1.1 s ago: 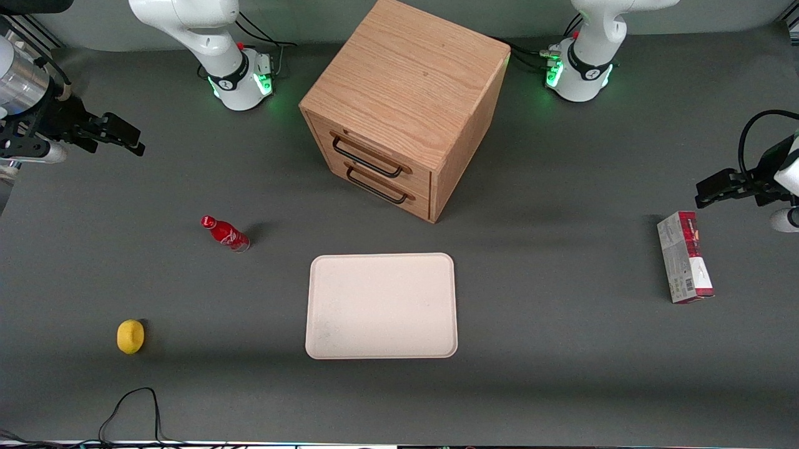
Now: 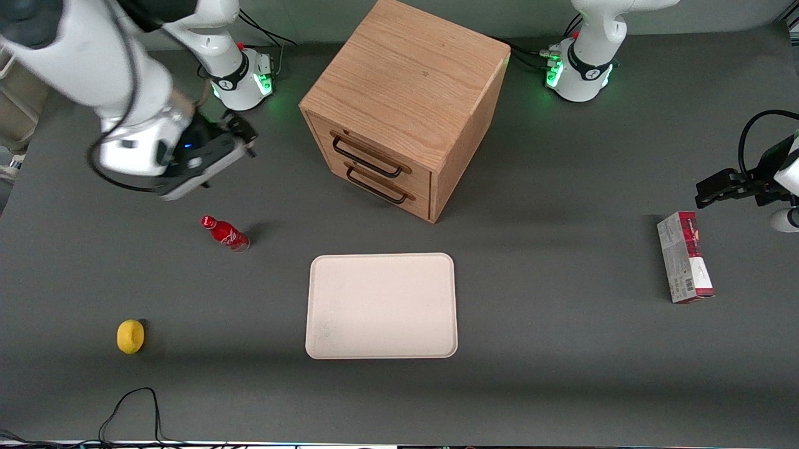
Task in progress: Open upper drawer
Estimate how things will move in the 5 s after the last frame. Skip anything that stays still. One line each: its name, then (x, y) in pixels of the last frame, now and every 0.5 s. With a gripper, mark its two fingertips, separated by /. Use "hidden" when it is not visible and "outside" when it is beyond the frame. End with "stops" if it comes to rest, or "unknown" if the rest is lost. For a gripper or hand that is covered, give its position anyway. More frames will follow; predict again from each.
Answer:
wooden upper drawer with black handle: (399, 106) (399, 106) (399, 106) (399, 106) (399, 106) (399, 107) (396, 111) (379, 139) (362, 167) (345, 195) (345, 195)
gripper: (208, 183)/(250, 155) (282, 162)/(310, 124) (313, 179)/(334, 141) (336, 185)/(355, 149) (342, 187)/(361, 152) (346, 191)/(364, 157) (341, 199)/(360, 165) (314, 228)/(336, 195) (285, 261)/(312, 230) (268, 276)/(297, 246) (205, 237)/(251, 227)

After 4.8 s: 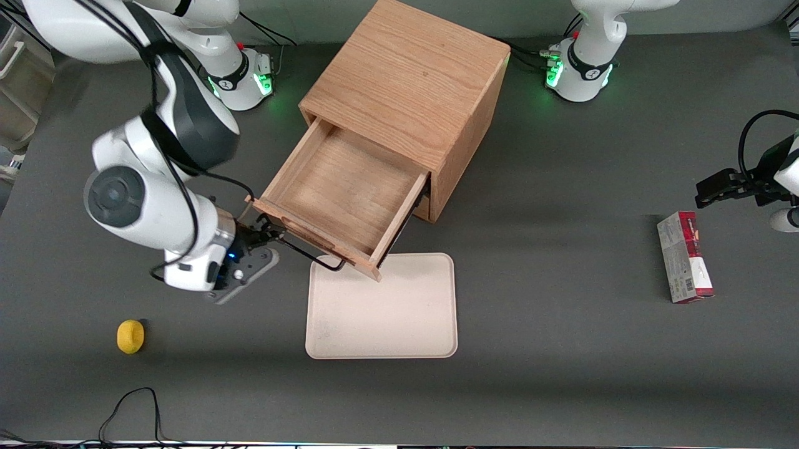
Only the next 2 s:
gripper: (244, 268)/(280, 242) (138, 211)/(185, 219) (103, 161)/(146, 173) (86, 134)/(128, 146) (86, 156)/(129, 166)

